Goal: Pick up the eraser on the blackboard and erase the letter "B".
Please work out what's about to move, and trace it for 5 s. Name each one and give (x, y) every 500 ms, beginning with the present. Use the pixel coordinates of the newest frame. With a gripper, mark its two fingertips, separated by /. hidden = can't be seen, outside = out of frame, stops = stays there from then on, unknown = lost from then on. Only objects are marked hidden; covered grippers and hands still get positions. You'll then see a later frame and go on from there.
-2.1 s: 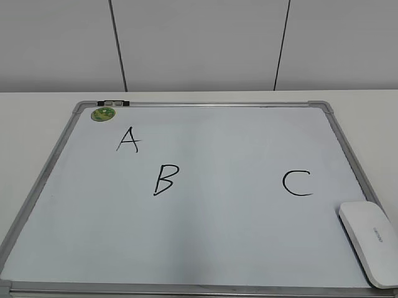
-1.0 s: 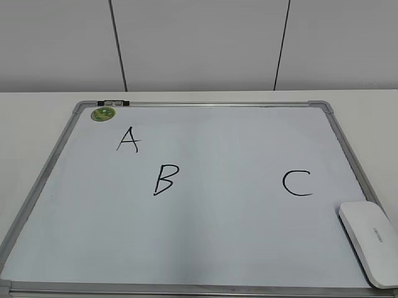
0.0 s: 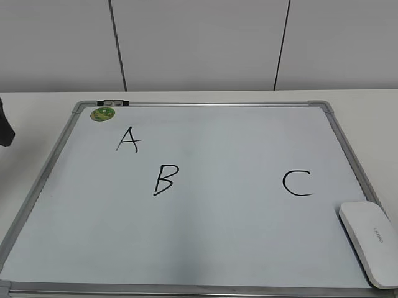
left gripper: (7, 146)/(0, 145) (29, 157)/(11, 156) (44, 163)/(22, 163) (50, 163)/(29, 163) (51, 167)/(32, 167) (49, 172)/(36, 172) (49, 171)/(42, 172) stops

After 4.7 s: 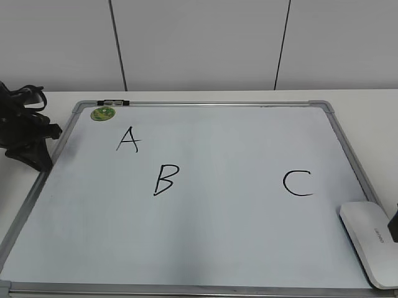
white eraser: (372, 243) (372, 243) (372, 243) (372, 243) (373, 219) (374, 188) (332, 169) (255, 158) (196, 154) (193, 167) (178, 182)
right gripper: (395, 241)/(397, 239) (371, 248)/(397, 245) (362, 250)/(397, 246) (353, 252)/(397, 247) (353, 227)/(397, 221) (354, 197)/(397, 189) (313, 177)/(354, 166) (236, 166)/(274, 150) (179, 161)/(214, 142) (177, 175)/(209, 155) (162, 192)/(193, 166)

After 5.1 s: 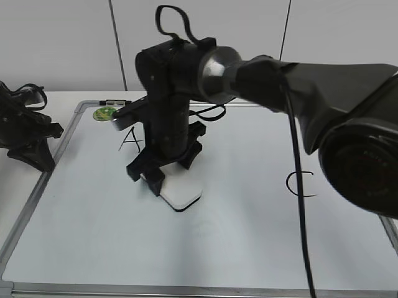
white eraser: (173, 185) (144, 209) (165, 191) (193, 145) (222, 99) (272, 91) (344, 123) (361, 150) (360, 164) (355, 169) (354, 168)
right gripper: (157, 196)/(187, 169) (126, 221)/(157, 190) (146, 202)/(177, 174) (175, 154)/(208, 131) (204, 106)/(239, 88) (252, 98)/(290, 81) (322, 129)/(365, 116) (339, 152)/(383, 146) (339, 166)/(381, 161) (335, 171)/(376, 166) (334, 170)/(376, 166)

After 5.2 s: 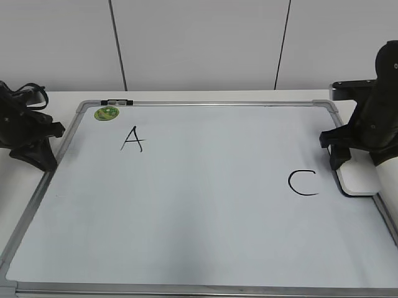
left gripper: (53, 171)/(47, 172) (54, 170)/(47, 171) (56, 147)/(39, 150) (48, 112)/(21, 116) outside outside outside outside outside outside outside
right gripper: (334, 169)/(376, 166) (334, 166)/(374, 164) (355, 121)/(388, 119) (383, 77)/(397, 74) outside outside outside outside outside outside outside

